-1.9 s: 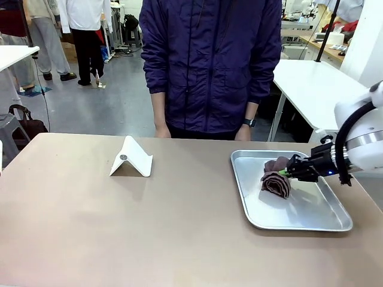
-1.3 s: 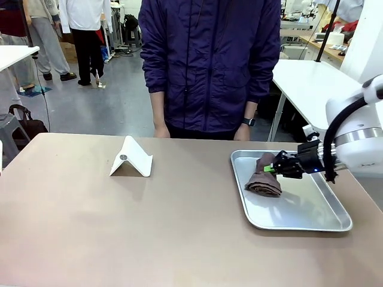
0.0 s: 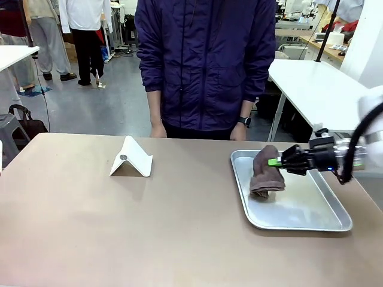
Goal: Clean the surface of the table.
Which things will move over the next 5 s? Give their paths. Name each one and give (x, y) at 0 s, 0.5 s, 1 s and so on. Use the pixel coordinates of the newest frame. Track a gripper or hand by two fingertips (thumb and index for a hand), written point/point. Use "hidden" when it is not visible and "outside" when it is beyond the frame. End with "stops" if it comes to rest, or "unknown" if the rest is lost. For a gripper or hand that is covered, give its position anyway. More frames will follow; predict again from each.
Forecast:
brown towel: (266, 172) (309, 176) (338, 178) (340, 180) (337, 180) (294, 177) (258, 191) (254, 196) (257, 194) (262, 190) (274, 186)
robot's right gripper: (269, 166)/(268, 164) (319, 167)/(320, 164) (345, 170)/(347, 167) (347, 171)/(348, 168) (340, 171)/(341, 168) (295, 169)/(295, 167) (259, 182)/(258, 180) (249, 193)/(248, 192) (249, 195)/(248, 194) (253, 192)/(251, 190) (280, 185)/(278, 183)

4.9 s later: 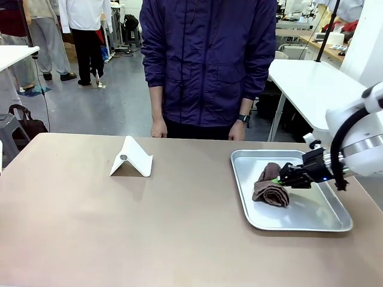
brown towel: (270, 187) (291, 183) (293, 179) (334, 184) (343, 195) (349, 203) (349, 203) (349, 203) (349, 203) (322, 183) (246, 156)
pink lint roller with black handle: hidden hidden hidden hidden hidden hidden hidden hidden hidden (1, 152) (48, 120)
hand on the left: (166, 137)/(160, 141) (168, 138)/(162, 142) (170, 140)/(165, 145) (172, 142)/(166, 147) (170, 143)/(165, 148) (169, 144)/(164, 149) (167, 146)/(161, 150) (163, 146)/(157, 151) (160, 146)/(154, 151) (160, 145)/(155, 149) (162, 142)/(157, 146)
hand on the right: (230, 139)/(235, 143) (232, 141)/(236, 145) (235, 143)/(239, 148) (237, 145)/(241, 149) (237, 145)/(241, 150) (236, 146)/(240, 151) (233, 146)/(238, 151) (230, 146)/(235, 151) (228, 146)/(232, 151) (227, 145)/(232, 149) (228, 142)/(233, 147)
robot's left gripper: outside outside outside outside outside outside outside outside outside outside (12, 116)/(12, 124)
robot's right gripper: (274, 185)/(272, 184) (297, 182)/(295, 180) (296, 171)/(296, 169) (338, 173)/(340, 170) (360, 191)/(362, 188) (359, 192)/(361, 189) (359, 192)/(361, 188) (359, 192)/(361, 188) (359, 192)/(361, 188) (329, 173)/(330, 170) (247, 139)/(247, 136)

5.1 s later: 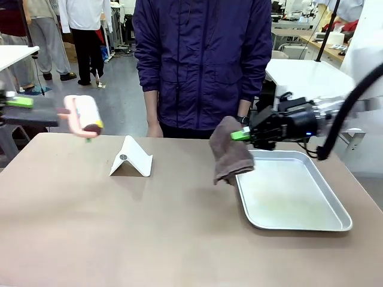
brown towel: (230, 151) (208, 166) (199, 185) (202, 183) (203, 185) (203, 187) (204, 187) (203, 187) (202, 189) (205, 190) (205, 190)
pink lint roller with black handle: (57, 114) (122, 145) (126, 149) (121, 151) (130, 149) (138, 148) (139, 144) (138, 147) (139, 148) (138, 148) (150, 151)
hand on the left: (162, 141)/(157, 146) (163, 140)/(157, 145) (163, 140)/(158, 145) (163, 140)/(158, 145) (164, 140)/(159, 145) (165, 141)/(159, 145) (165, 140)/(159, 145) (165, 140)/(160, 145) (168, 141)/(162, 145) stops
robot's left gripper: (26, 107)/(26, 115) (107, 132)/(104, 138) (112, 138)/(108, 143) (111, 140)/(107, 144) (121, 124)/(116, 127) (132, 132)/(127, 134) (135, 130)/(129, 132) (133, 132)/(128, 134) (136, 133)/(124, 137) (139, 127)/(115, 135) (128, 116)/(104, 126)
robot's right gripper: (236, 140)/(236, 138) (207, 157)/(205, 155) (199, 176)/(197, 173) (201, 174)/(199, 172) (204, 175)/(202, 173) (206, 179)/(204, 177) (208, 180)/(207, 178) (208, 181)/(206, 179) (214, 187)/(202, 172) stops

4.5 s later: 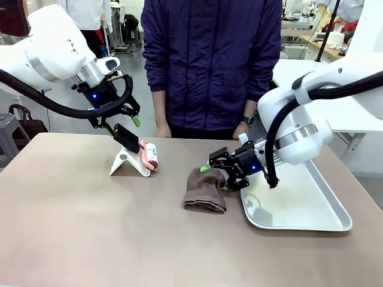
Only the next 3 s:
pink lint roller with black handle: (138, 148) (150, 151) (162, 155) (170, 157) stops
robot's left gripper: (139, 127)/(115, 135) (128, 116)/(104, 126) (114, 110)/(91, 123) (72, 123)/(63, 143) outside/(27, 153) (60, 126)/(81, 154) (37, 122)/(63, 151)
robot's right gripper: (214, 189)/(201, 172) (215, 189)/(201, 169) (216, 187)/(202, 167) (239, 174)/(223, 154) (267, 181)/(270, 152) (280, 179)/(290, 149) (278, 179)/(288, 149)

